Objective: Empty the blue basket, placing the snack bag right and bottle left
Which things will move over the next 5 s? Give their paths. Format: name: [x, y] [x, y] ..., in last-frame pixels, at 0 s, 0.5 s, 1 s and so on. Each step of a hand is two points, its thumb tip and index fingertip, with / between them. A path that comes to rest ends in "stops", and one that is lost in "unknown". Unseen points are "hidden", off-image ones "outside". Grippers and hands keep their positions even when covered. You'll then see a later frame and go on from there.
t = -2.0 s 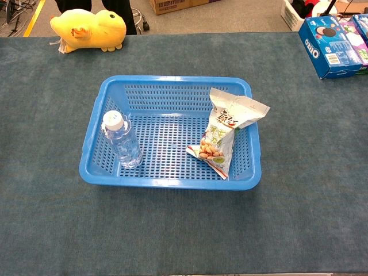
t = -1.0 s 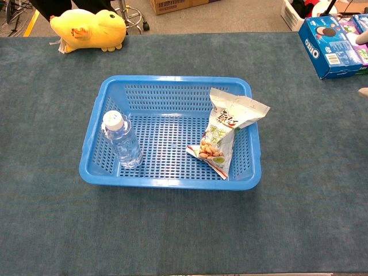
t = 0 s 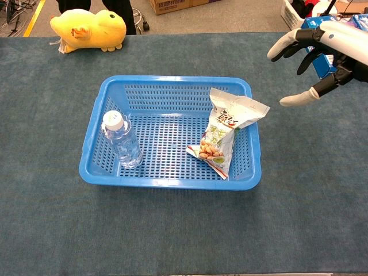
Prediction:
white snack bag: [224, 130] [224, 130] [224, 130] [224, 130] [224, 130] [224, 128] [225, 119] [229, 89] [268, 55] [301, 87] [309, 128]
right robot hand: [281, 102]/[269, 56] [256, 115]/[240, 76] [252, 125]/[236, 91] [243, 126]/[229, 95] [239, 122]/[227, 97] [236, 111]/[227, 93] [234, 94]/[229, 83] [238, 62]/[235, 53] [285, 21]/[284, 7] [326, 59]/[319, 40] [344, 118]/[323, 66]

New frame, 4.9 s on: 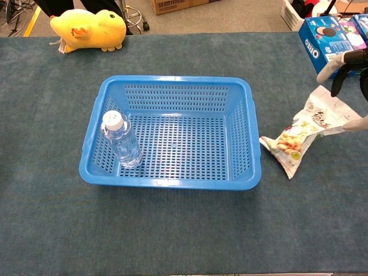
clear water bottle: [122, 140] [122, 140] [122, 140] [122, 140] [122, 140] [122, 140] [122, 140] [122, 140] [120, 141] [120, 140] [121, 127]
left robot hand: outside outside [44, 131]/[57, 66] [68, 144]/[90, 81] [105, 156]/[134, 102] [119, 155]/[150, 109] [121, 153]/[145, 118] [120, 152]/[139, 123] [120, 153]/[133, 127] [122, 152]/[132, 127] [124, 139]/[134, 113]
right robot hand: [344, 127]/[319, 81] [346, 84]/[336, 8] outside outside outside outside outside [359, 76]/[357, 15] [358, 78]/[356, 18] stops

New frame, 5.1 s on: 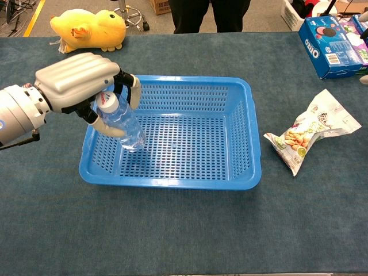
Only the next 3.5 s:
clear water bottle: [121, 121] [93, 75] [57, 63] [41, 97] [42, 116] [48, 120] stops
left robot hand: [124, 134]/[133, 108] [98, 90]/[106, 61] [66, 75]/[68, 49] [49, 103]/[51, 79] [39, 117]/[47, 93] [27, 75]/[31, 39] [12, 76]/[10, 38] outside
right robot hand: [361, 80]/[359, 19] [362, 81]/[361, 21] [358, 86]/[356, 28] [353, 90]/[350, 34] [350, 92]/[347, 37] outside outside outside

